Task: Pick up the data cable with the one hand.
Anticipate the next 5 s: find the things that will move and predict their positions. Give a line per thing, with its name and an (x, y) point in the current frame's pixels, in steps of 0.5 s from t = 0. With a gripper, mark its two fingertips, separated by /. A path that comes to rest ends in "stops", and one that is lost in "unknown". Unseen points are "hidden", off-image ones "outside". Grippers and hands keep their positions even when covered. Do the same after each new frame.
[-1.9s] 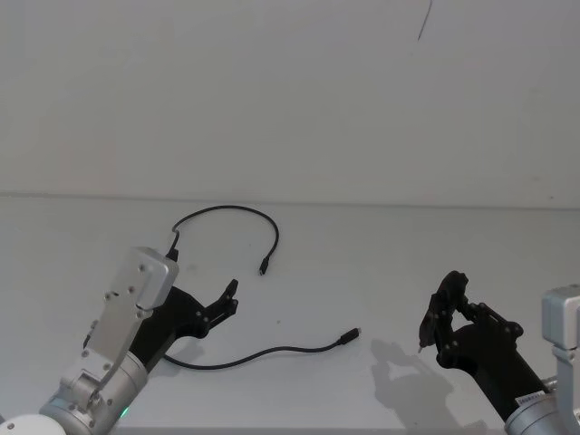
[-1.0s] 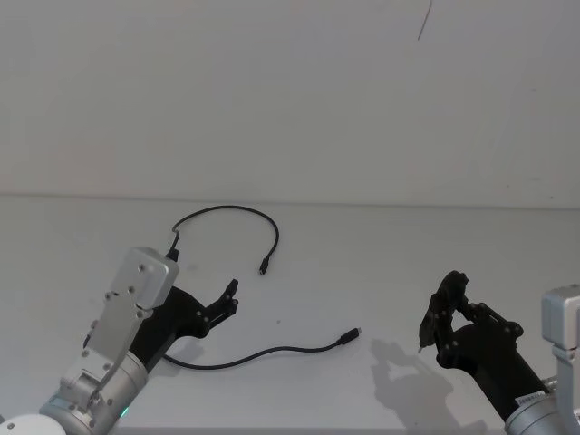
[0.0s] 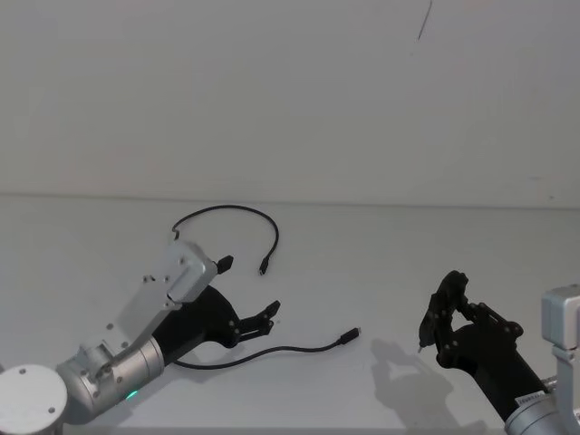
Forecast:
robot's left gripper: (235, 260)/(278, 305) (227, 266)/(266, 311) (241, 276)/(275, 322) (253, 292)/(282, 337) (261, 305)/(287, 350) (270, 310)/(295, 356) (280, 322)/(296, 351) (285, 333)/(289, 342) (286, 334)/(288, 337) (283, 312)/(285, 315) (269, 319)/(271, 323)

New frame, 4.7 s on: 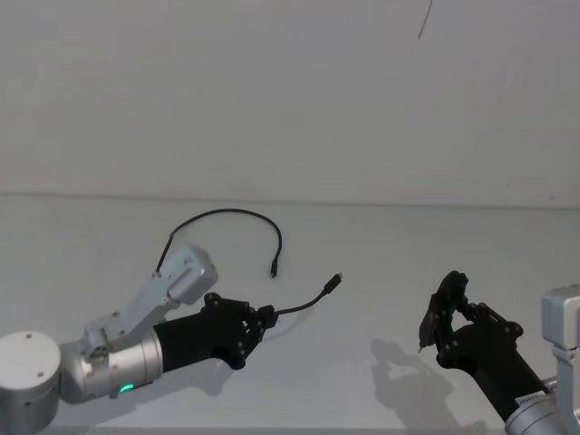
black data cable: (228, 276) (229, 284) (230, 291) (230, 297) stops
black electric screwdriver: (441, 306) (441, 306) (441, 306) (442, 304) (441, 285) (434, 266) (423, 258) (412, 253) (400, 250) (391, 248) (394, 244)
robot's left gripper: (275, 312)/(277, 315) (271, 324)/(273, 328) (279, 335)/(282, 339) (282, 339)/(285, 343) stops
robot's right gripper: (437, 300)/(454, 296) (437, 300)/(454, 296) (437, 300)/(454, 296) (438, 299)/(455, 295) (439, 277)/(456, 273) (431, 256)/(448, 254) (420, 248)/(436, 247) (412, 242)/(428, 241) (393, 242)/(409, 240) (386, 239)/(402, 237) (394, 233)/(410, 231)

